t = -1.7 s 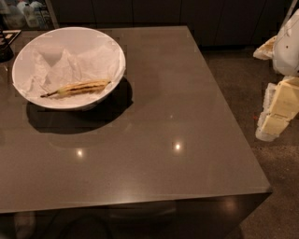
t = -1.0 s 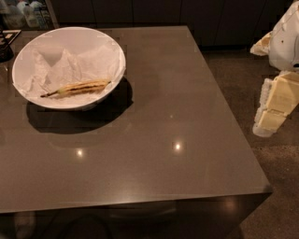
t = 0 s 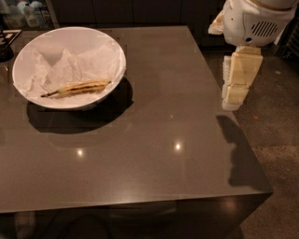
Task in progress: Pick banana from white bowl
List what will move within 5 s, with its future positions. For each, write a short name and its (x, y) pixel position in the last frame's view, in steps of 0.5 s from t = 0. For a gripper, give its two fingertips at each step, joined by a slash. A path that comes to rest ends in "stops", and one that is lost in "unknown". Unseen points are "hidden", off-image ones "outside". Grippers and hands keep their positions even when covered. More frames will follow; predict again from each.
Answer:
robot gripper: (229, 108)/(210, 32) (209, 103)/(191, 32) (190, 97)/(172, 33) (172, 92)/(156, 32) (160, 87)/(149, 31) (148, 84)/(141, 31) (136, 83)/(131, 31) (124, 83)/(120, 33) (118, 83)/(114, 34) (110, 84)/(107, 37) (103, 83)/(101, 39)

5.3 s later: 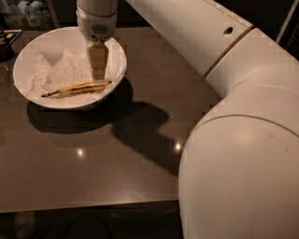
overripe banana: (78, 88) (78, 88) (78, 88) (78, 88) (78, 88) (78, 88) (78, 88) (78, 89) (78, 89) (79, 86) (81, 79)
robot gripper: (99, 82)/(97, 41) (91, 80)/(90, 46) (85, 82)/(84, 51) (82, 84)/(81, 55) (80, 86)/(80, 58) (82, 91)/(81, 63) (84, 96)/(83, 68) (84, 95)/(83, 75) (84, 95)/(83, 82) (85, 92)/(84, 81) (86, 84)/(85, 74)

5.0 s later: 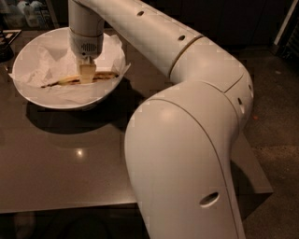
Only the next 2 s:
overripe banana: (81, 79) (83, 76) (87, 71) (99, 70) (114, 75)
crumpled white paper liner: (73, 69) (73, 69) (71, 72) stops
robot gripper: (86, 84)/(85, 74) (87, 82)/(86, 71) (92, 77)/(90, 67) (101, 78)/(98, 66) (115, 84)/(111, 70)

